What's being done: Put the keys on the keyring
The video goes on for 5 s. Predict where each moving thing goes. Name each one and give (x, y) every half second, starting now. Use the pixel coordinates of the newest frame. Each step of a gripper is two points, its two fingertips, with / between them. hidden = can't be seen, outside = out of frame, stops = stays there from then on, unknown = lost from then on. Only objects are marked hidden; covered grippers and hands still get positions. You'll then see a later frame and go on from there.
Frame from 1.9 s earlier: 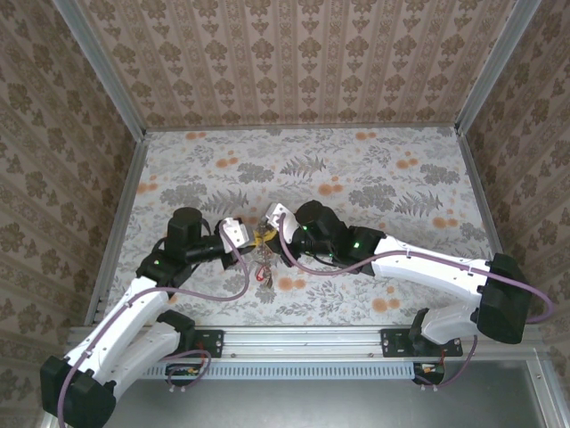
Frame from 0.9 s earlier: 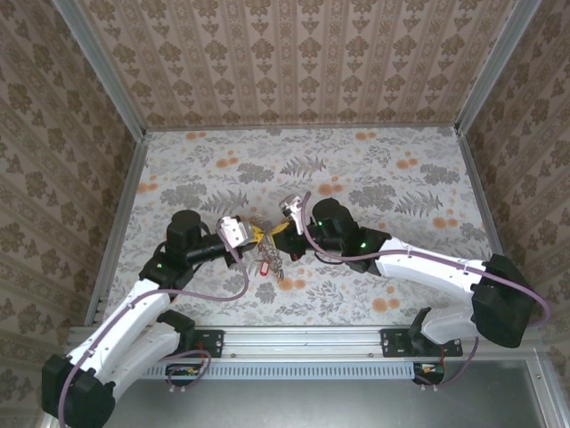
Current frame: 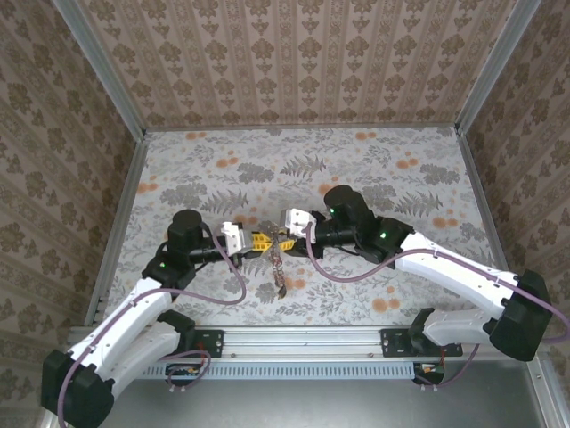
metal keyring with tagged keys: (277, 257) (277, 258) (277, 259) (281, 261) (282, 262) (281, 263) (282, 262) (281, 261) (278, 260) (285, 260) (291, 260)
robot's left gripper: (271, 243)/(271, 243) (274, 244)/(274, 245) (275, 242)/(276, 246) (275, 236)/(276, 245) (279, 240)/(280, 248) (280, 249)/(280, 249) (282, 248)/(282, 248) (284, 245)/(284, 246) (285, 243)/(285, 244) stops
robot's right gripper: (279, 245)/(280, 233) (279, 249)/(279, 242) (279, 245)/(279, 245) (284, 247)/(284, 247) (285, 249)/(285, 248) (283, 250)/(283, 250) (285, 252)/(286, 245) (291, 248)/(291, 248) (285, 252)/(285, 246) (292, 249)/(293, 242) (288, 248)/(289, 241)

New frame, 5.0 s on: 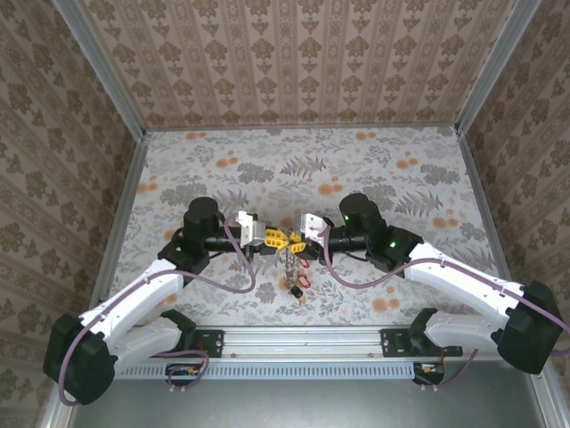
metal keyring with tagged keys: (291, 260) (291, 260) (291, 259) (290, 259) (288, 254) stops
robot's right gripper: (288, 248)/(289, 241) (290, 246)/(290, 246) (294, 248)/(294, 248) (298, 243)/(299, 239) (295, 243)/(296, 236) (294, 235)/(295, 230) (292, 239)/(292, 233) (293, 238)/(293, 238) (297, 239)/(297, 239) (298, 241)/(298, 237) (297, 240)/(298, 232)

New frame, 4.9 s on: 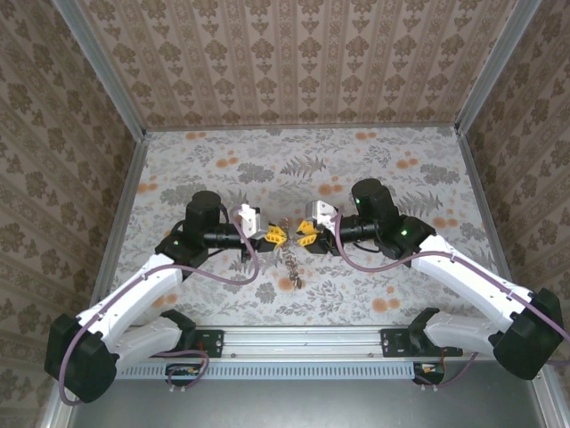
robot's left gripper: (285, 238)/(285, 239) (286, 238)/(286, 239) (286, 237)/(286, 237) (286, 234)/(286, 234) (287, 234)/(287, 234) (286, 236)/(286, 236) (282, 235)/(283, 240) (286, 237)/(286, 245) (277, 233)/(277, 248) (285, 242)/(285, 252) (286, 247)/(286, 249)
robot's right gripper: (298, 241)/(298, 232) (294, 240)/(294, 234) (292, 238)/(292, 238) (288, 239)/(288, 235) (287, 241)/(287, 235) (288, 240)/(288, 240) (292, 244)/(292, 243) stops

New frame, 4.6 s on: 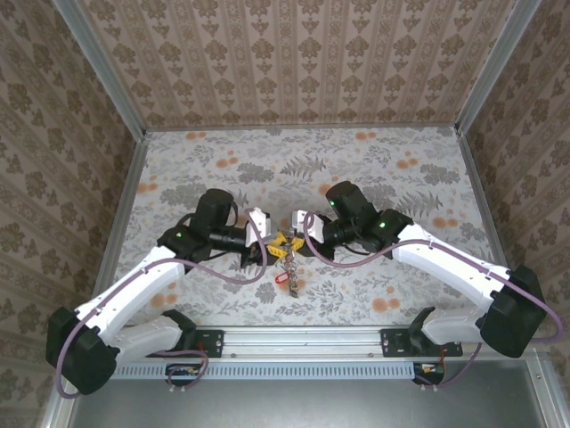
robot's left gripper: (286, 244)/(286, 254) (286, 247)/(286, 248) (287, 245)/(287, 246) (286, 248)/(286, 248) (285, 246)/(285, 246) (284, 245)/(284, 245) (283, 241)/(283, 241) (282, 239)/(282, 239) (283, 240)/(283, 241) stops
robot's right gripper: (293, 247)/(293, 247) (292, 248)/(292, 248) (291, 247)/(291, 247) (292, 250)/(293, 243) (293, 248)/(293, 243) (289, 246)/(289, 246) (284, 242)/(284, 241) (286, 239)/(286, 234) (293, 248)/(293, 241) (288, 247)/(287, 240) (288, 246)/(288, 245)

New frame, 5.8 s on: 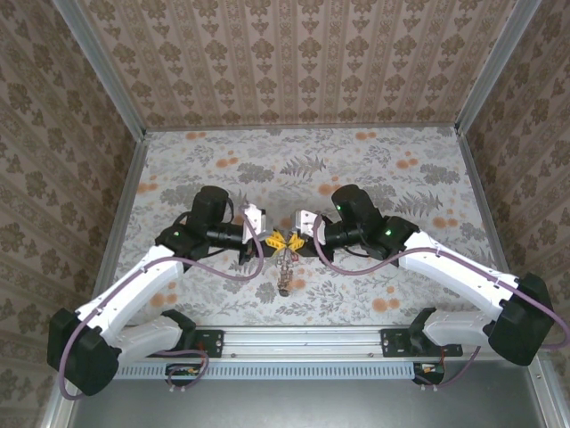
robot's right gripper: (290, 247)/(290, 246) (291, 247)/(291, 246) (288, 246)/(288, 240) (292, 243)/(292, 242) (294, 240)/(294, 239) (301, 246)/(302, 237) (293, 256)/(294, 240) (289, 249)/(290, 241) (294, 243)/(294, 242) (297, 241)/(297, 240) (306, 241)/(306, 241)

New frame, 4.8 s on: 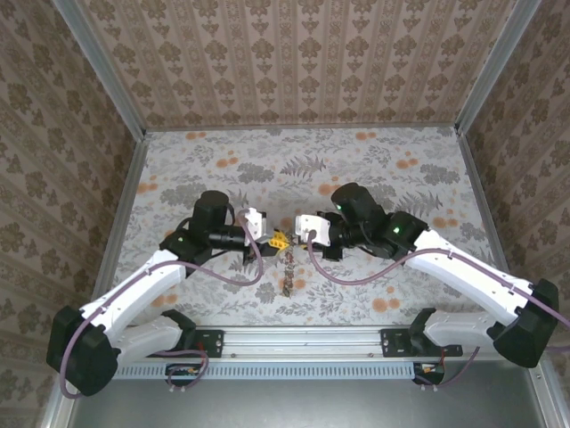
metal keyring with tagged keys: (289, 258) (297, 256) (303, 254) (297, 252) (292, 250) (286, 249) (278, 249) (287, 251) (286, 255) (290, 256) (291, 256)
robot's left gripper: (288, 244)/(288, 245) (289, 245)/(289, 247) (276, 231)/(278, 241) (239, 210)/(250, 223) (218, 212)/(233, 220) (226, 214)/(238, 224) (243, 223)/(250, 239) (261, 237)/(263, 257) (260, 235)/(263, 255) (278, 240)/(281, 259) (276, 234)/(280, 246)
robot's right gripper: (301, 241)/(301, 241) (307, 239)/(307, 239) (308, 225)/(308, 225) (305, 213)/(305, 212) (302, 211)/(302, 211) (297, 212)/(297, 211) (293, 216)/(293, 215) (292, 230)/(292, 230) (293, 235)/(293, 235) (289, 235)/(289, 234) (287, 236)/(287, 235)

